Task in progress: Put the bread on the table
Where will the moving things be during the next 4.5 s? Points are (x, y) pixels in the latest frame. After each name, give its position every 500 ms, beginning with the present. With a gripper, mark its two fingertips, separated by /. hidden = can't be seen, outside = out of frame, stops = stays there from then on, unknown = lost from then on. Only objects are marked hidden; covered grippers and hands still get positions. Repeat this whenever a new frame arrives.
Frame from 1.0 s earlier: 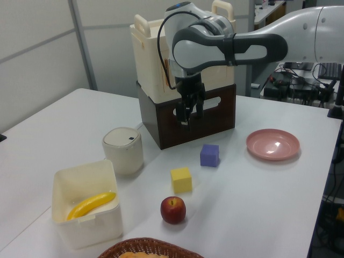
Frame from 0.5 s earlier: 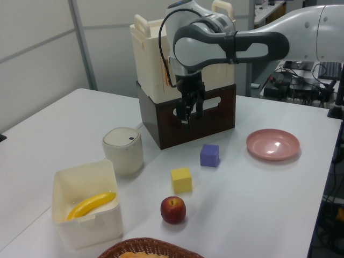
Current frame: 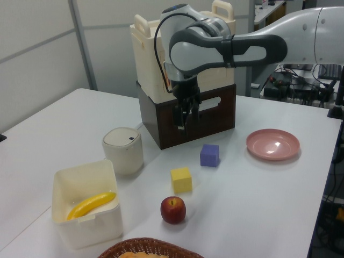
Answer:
bread with orange topping: hidden hidden hidden hidden hidden hidden hidden hidden (174, 197) (188, 169)
gripper: (196, 120)/(185, 134) (179, 141)/(171, 159) (167, 181)/(163, 202) (165, 231)/outside outside outside outside outside (172, 204)/(171, 207) (190, 164)/(189, 167)

